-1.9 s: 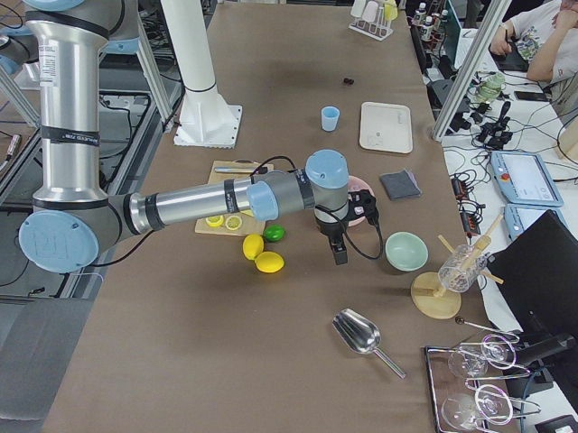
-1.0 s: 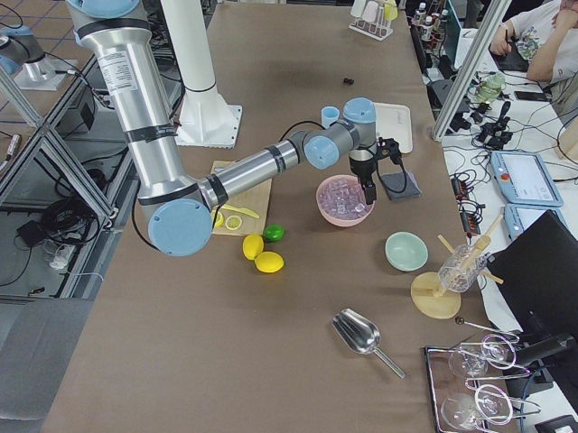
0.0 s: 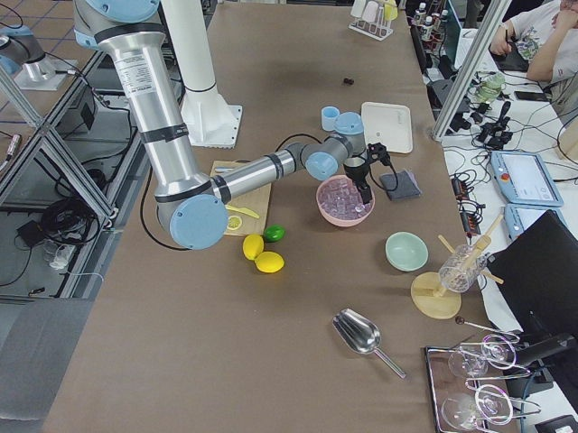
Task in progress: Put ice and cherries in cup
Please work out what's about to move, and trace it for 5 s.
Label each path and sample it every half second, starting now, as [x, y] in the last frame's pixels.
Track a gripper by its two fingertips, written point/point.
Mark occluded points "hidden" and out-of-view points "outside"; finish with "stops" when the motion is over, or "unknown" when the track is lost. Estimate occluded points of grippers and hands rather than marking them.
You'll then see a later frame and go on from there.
clear ice cube: [360, 209] [360, 209] [360, 209] [360, 209] [360, 205] [359, 199] [358, 192] [352, 156] [346, 120] hidden hidden
robot's right gripper: [356, 186]/[365, 203] [354, 190]/[364, 206] [352, 196]/[362, 211] [353, 200]/[361, 211] [355, 204]/[361, 212] [357, 205]/[360, 209] [356, 189]/[358, 194] [350, 135]/[352, 139] [344, 101]/[345, 105] [342, 104]/[343, 108] [338, 107]/[338, 111]

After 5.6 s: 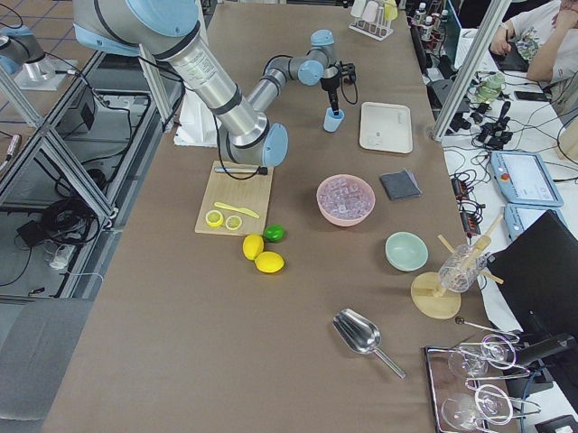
clear ice cube: [347, 212] [347, 212] [347, 212] [347, 212] [347, 212] [347, 212] [347, 212] [347, 212] [347, 212] [347, 212] [351, 192]
robot's right gripper: [335, 103]/[337, 114] [347, 124]/[353, 138] [350, 180]/[363, 195] [345, 203]/[359, 220] [345, 201]/[359, 218] [341, 198]/[354, 215] [340, 198]/[353, 215] [337, 203]/[353, 218] [338, 203]/[352, 217] [342, 208]/[348, 214] [345, 206]/[350, 210]

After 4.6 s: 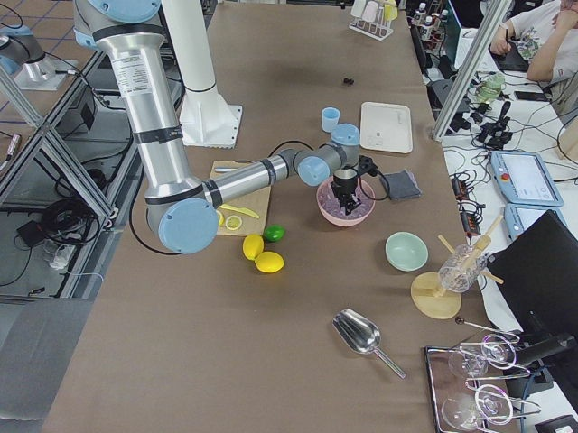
clear ice cube: [347, 212] [353, 185] [356, 159] [344, 134] [332, 108] [330, 109] [329, 112] hidden hidden hidden hidden
robot's right gripper: [343, 209]/[348, 213] [348, 201]/[352, 206] [356, 147]/[358, 152] [341, 105]/[342, 110] [329, 104]/[330, 108] [326, 104]/[327, 108] [329, 108]/[330, 112] [332, 104]/[334, 114] [334, 117]/[338, 133] [326, 170]/[337, 185] [337, 194]/[351, 209]

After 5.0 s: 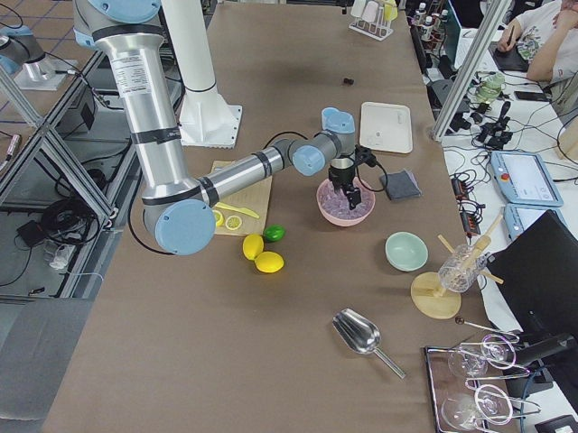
clear ice cube: [347, 208] [347, 208] [347, 208] [347, 208] [347, 208] [347, 208] [347, 208] [348, 194] [349, 180] [350, 165] [342, 142]
robot's right gripper: [338, 194]/[352, 208] [342, 193]/[356, 208] [339, 197]/[353, 212] [338, 200]/[352, 214] [339, 202]/[352, 215] [341, 205]/[351, 215] [342, 205]/[349, 213] [344, 206]/[347, 209] [345, 200]/[349, 204] [349, 153]/[352, 157] [341, 102]/[342, 106]

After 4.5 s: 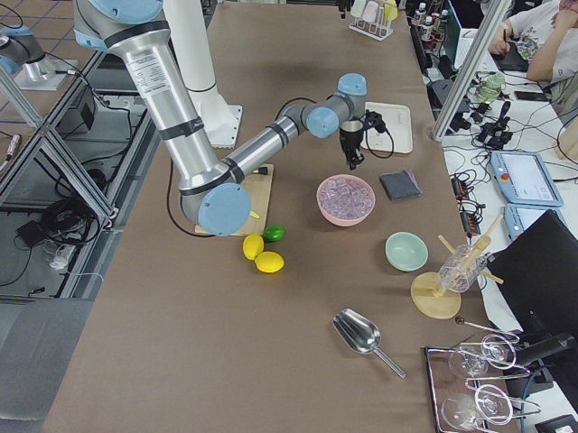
clear ice cube: [350, 166] [342, 142] [333, 119] [329, 110] [327, 113] hidden hidden hidden hidden hidden hidden
robot's left gripper: [347, 11]/[342, 18] [348, 11]/[343, 18] [348, 15]/[342, 22] [351, 16]/[344, 24] [350, 17]/[344, 25] [357, 28]/[352, 34] [353, 62]/[349, 69] [347, 74]/[344, 82] [348, 76]/[345, 84] [347, 80]/[346, 84] [347, 81]/[347, 83]
robot's right gripper: [350, 155]/[352, 159] [341, 103]/[342, 106] [330, 102]/[331, 105] [329, 109]/[329, 112] [326, 109]/[327, 115] [333, 102]/[336, 115] [333, 127]/[342, 144] [322, 159]/[333, 179] [308, 183]/[320, 206] [304, 192]/[317, 214] [304, 190]/[318, 212]

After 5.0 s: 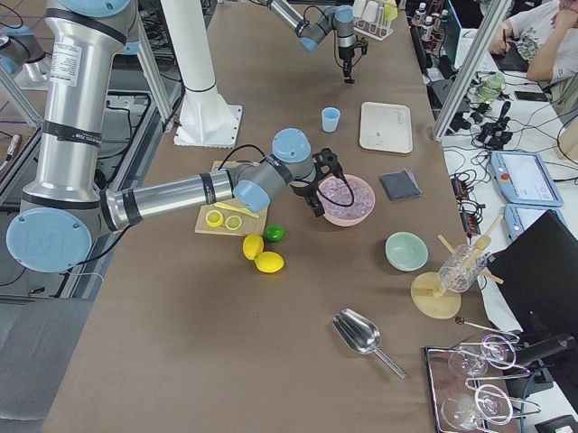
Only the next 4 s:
dark cherries: [349, 81] [350, 81] [348, 83] [340, 92] [334, 100] [328, 109] hidden hidden hidden
robot's left gripper: [347, 81]/[347, 83] [351, 80]/[351, 81] [346, 84]/[346, 85] [338, 93]/[338, 94] [326, 106]/[326, 107] [325, 108]/[324, 109] [328, 103]/[327, 108] [347, 68]/[347, 74] [357, 13]/[356, 20]
robot's right gripper: [304, 190]/[318, 212] [302, 194]/[315, 217] [302, 209]/[311, 235] [312, 218]/[321, 245] [318, 221]/[328, 248] [318, 226]/[328, 252] [316, 231]/[328, 258] stops

